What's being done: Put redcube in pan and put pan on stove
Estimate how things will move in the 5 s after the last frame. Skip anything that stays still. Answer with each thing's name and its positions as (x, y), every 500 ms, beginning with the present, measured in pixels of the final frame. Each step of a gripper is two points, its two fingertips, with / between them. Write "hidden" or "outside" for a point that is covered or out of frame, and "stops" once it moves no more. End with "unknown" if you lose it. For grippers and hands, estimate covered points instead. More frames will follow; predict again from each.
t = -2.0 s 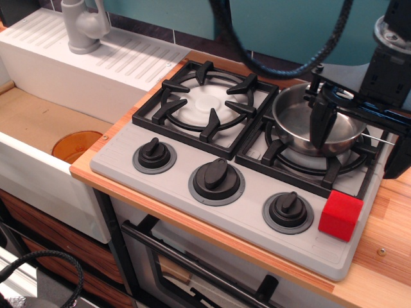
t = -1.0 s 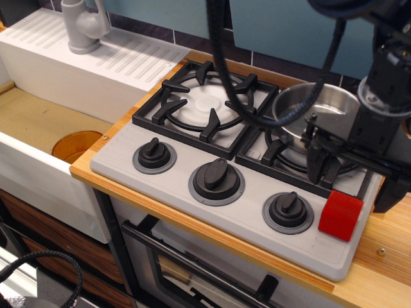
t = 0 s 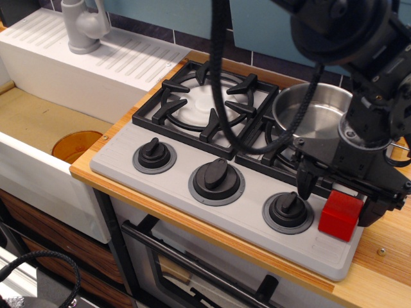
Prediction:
red cube: (340, 216) (340, 218) (340, 210) (343, 136) (347, 92) (334, 100) (308, 114) stops
black robot gripper: (303, 199)/(363, 225) (312, 220)/(358, 241) (312, 215)/(356, 237) (314, 141)/(358, 167) (320, 97)/(361, 117) (322, 98)/(366, 120) (320, 100)/(372, 126) (309, 93)/(361, 120) (283, 67)/(330, 96) (267, 79)/(310, 105) (250, 90)/(289, 114)

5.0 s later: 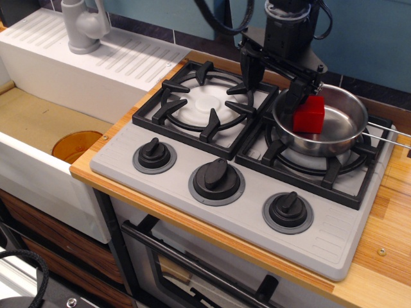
red cube: (308, 115) (323, 117) (321, 125) (319, 134) (313, 142) (324, 119) (293, 78) (274, 71) (249, 69) (229, 79) (215, 84)
steel pan with wire handle: (320, 120) (318, 120) (315, 129) (312, 137) (305, 144) (306, 116) (275, 76) (257, 69) (232, 67) (212, 77) (198, 87)
black robot gripper: (250, 90)/(289, 114) (242, 103)/(280, 125) (247, 113)/(275, 128) (253, 123)/(270, 131) (255, 125)/(265, 130) (255, 93)/(265, 98) (228, 54)/(237, 60) (214, 52)/(222, 57) (191, 53)/(199, 58) (174, 62)/(183, 70) (161, 69)/(177, 80)

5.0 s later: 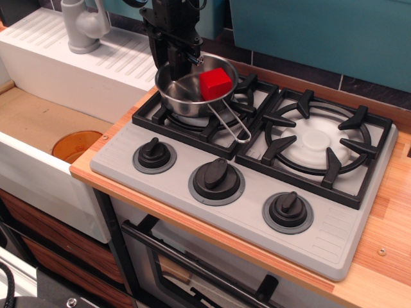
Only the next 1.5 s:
black robot gripper: (161, 69)/(177, 80) (153, 71)/(182, 88) (152, 56)/(186, 74) (166, 50)/(203, 69)

